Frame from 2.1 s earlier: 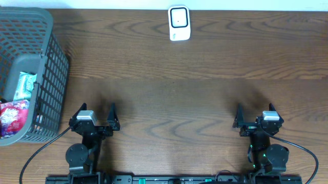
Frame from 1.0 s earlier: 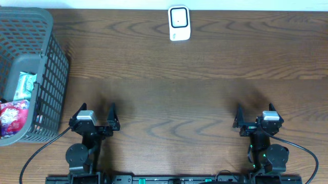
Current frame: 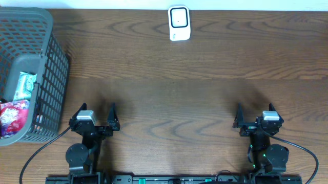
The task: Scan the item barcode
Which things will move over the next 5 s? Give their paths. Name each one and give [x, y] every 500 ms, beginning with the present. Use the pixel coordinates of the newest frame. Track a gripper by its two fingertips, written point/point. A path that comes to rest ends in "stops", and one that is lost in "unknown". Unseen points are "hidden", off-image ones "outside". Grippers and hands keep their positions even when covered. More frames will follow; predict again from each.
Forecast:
red and purple packet: [12, 119] [12, 119] [12, 119] [12, 119] [12, 119] [12, 119] [12, 119] [12, 119] [12, 119] [12, 118] [6, 82]
robot's left gripper: [88, 106]/[113, 104] [88, 106]/[113, 104] [94, 105]/[117, 105] [115, 103]/[127, 123] [50, 53]/[82, 43] outside outside/[5, 73] [4, 113]/[16, 91] [19, 125]/[32, 106] [28, 122]/[29, 121] [10, 78]/[10, 76]

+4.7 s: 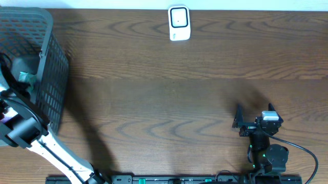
red and purple packet: [11, 117] [3, 59] [63, 28] [132, 33] [162, 61] [169, 77] stops
robot's left gripper: [25, 112]/[26, 111] outside [56, 27]/[58, 25] [143, 50]/[146, 50] [160, 71]/[162, 71] [157, 79]/[181, 78] [65, 22]/[95, 3] outside [3, 80]/[26, 61] [19, 85]/[42, 73] [26, 85]/[35, 81]

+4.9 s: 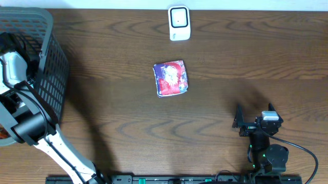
red and purple packet: [171, 79] [171, 79] [171, 79] [171, 79] [171, 79] [173, 79] [177, 79] [178, 78] [178, 78] [179, 78] [182, 78]
teal wipes packet: [25, 87] [25, 57] [25, 27] [83, 37] [132, 71] [142, 83] [145, 80] [145, 80] [145, 80] [150, 81] [159, 83]
robot's left gripper: [23, 87]/[42, 78] [26, 79]/[27, 78] outside [101, 29]/[102, 28] [126, 69]/[127, 69] [149, 80]/[150, 80] [159, 81]/[160, 81] [140, 69]/[153, 68] [133, 80]/[148, 76] [141, 88]/[154, 85] [155, 89]/[168, 88]

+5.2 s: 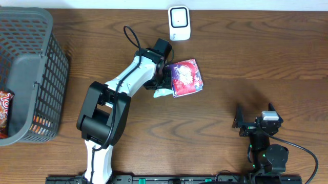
small orange packet: [40, 124] [40, 124] [40, 124] [40, 124] [40, 124] [40, 124] [40, 124] hidden [44, 14] [163, 39] [195, 62]
robot's left gripper: [156, 88]/[168, 86] [157, 73]/[171, 70] [65, 19]/[87, 6] outside [23, 121]/[30, 97] [35, 131]/[43, 109] [43, 125]/[44, 123] [10, 79]/[10, 75] [75, 16]/[76, 13] [167, 49]/[170, 47] [201, 68]/[204, 67]

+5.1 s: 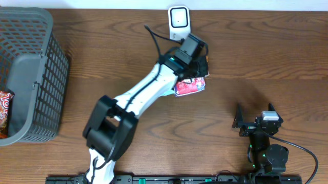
red and purple packet: [187, 78] [187, 78] [186, 78] [180, 76] stops
small orange packet: [202, 66] hidden hidden [203, 81] stops
robot's left gripper: [201, 71]/[204, 70] [206, 72]/[210, 71] [206, 83]/[211, 82] [198, 82]/[208, 81] [199, 48]/[214, 45] [72, 20]/[93, 7] outside/[5, 40] outside/[5, 83] outside/[14, 97] outside/[17, 108] [9, 118]/[17, 115]

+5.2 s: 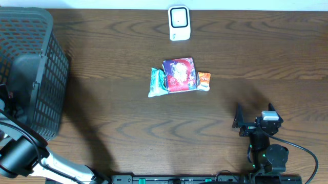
red candy bar: [3, 114] hidden [96, 6] [147, 29] [200, 56] [214, 72] [214, 75] stops
robot's left gripper: [14, 116]/[15, 116] outside outside [164, 44]/[165, 43] [201, 63]/[201, 63] [214, 73]/[215, 73] [209, 78]/[215, 75] [182, 68]/[210, 66] [91, 91]/[121, 80] [69, 114]/[90, 90] [47, 124]/[65, 96]
robot's right gripper: [238, 104]/[267, 104] [238, 104]/[267, 104] [238, 104]/[267, 104] [238, 104]/[267, 104] [238, 104]/[267, 104] [238, 104]/[267, 104] [238, 104]/[267, 104] [238, 104]/[267, 104] [238, 104]/[267, 104] [238, 104]/[267, 104] [223, 109]/[247, 100]

